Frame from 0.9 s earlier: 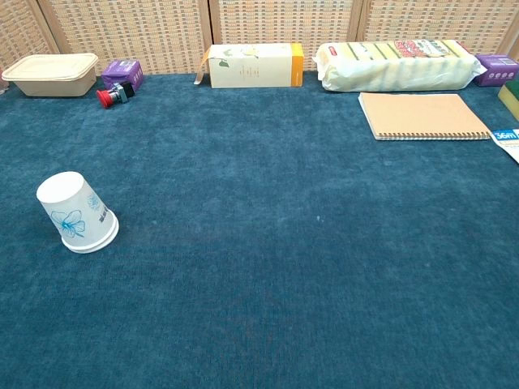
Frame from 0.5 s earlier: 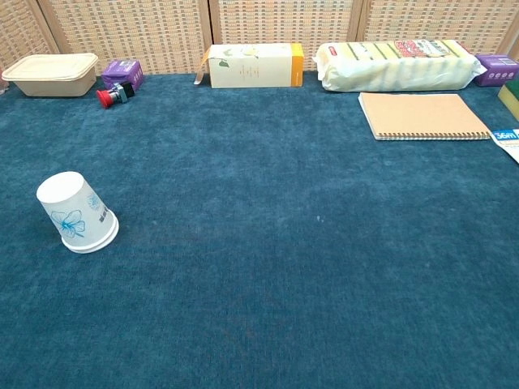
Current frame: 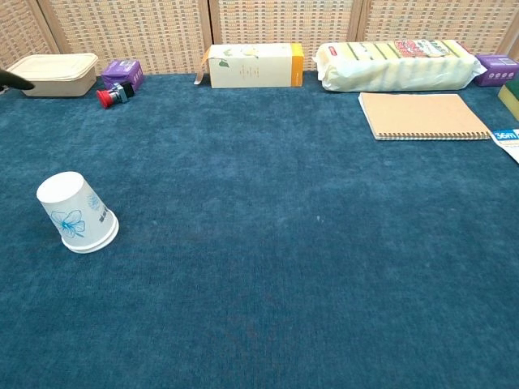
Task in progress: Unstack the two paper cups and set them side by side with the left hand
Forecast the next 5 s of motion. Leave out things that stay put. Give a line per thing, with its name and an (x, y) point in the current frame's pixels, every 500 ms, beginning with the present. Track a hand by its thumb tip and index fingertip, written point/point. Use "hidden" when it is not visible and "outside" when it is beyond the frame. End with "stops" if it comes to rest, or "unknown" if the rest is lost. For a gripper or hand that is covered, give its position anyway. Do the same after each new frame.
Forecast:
paper cup with blue flower: (79, 211) (79, 211) (79, 211) (79, 211) (77, 209) (65, 185) (27, 149) (1, 151) (16, 193) (51, 200) (57, 205)
paper cup with green flower: (82, 215) (82, 215) (82, 215) (82, 215) (81, 213) (82, 212) (83, 212) (83, 212) (84, 212) (101, 214) (109, 215)
left robot hand: (0, 172)/(34, 87) (18, 193)/(66, 117) (36, 208)/(83, 147) (48, 211)/(88, 165) (52, 207)/(83, 172) (37, 181)/(68, 147) outside outside (9, 191)/(21, 157) (38, 199)/(65, 167) (43, 202)/(70, 171)

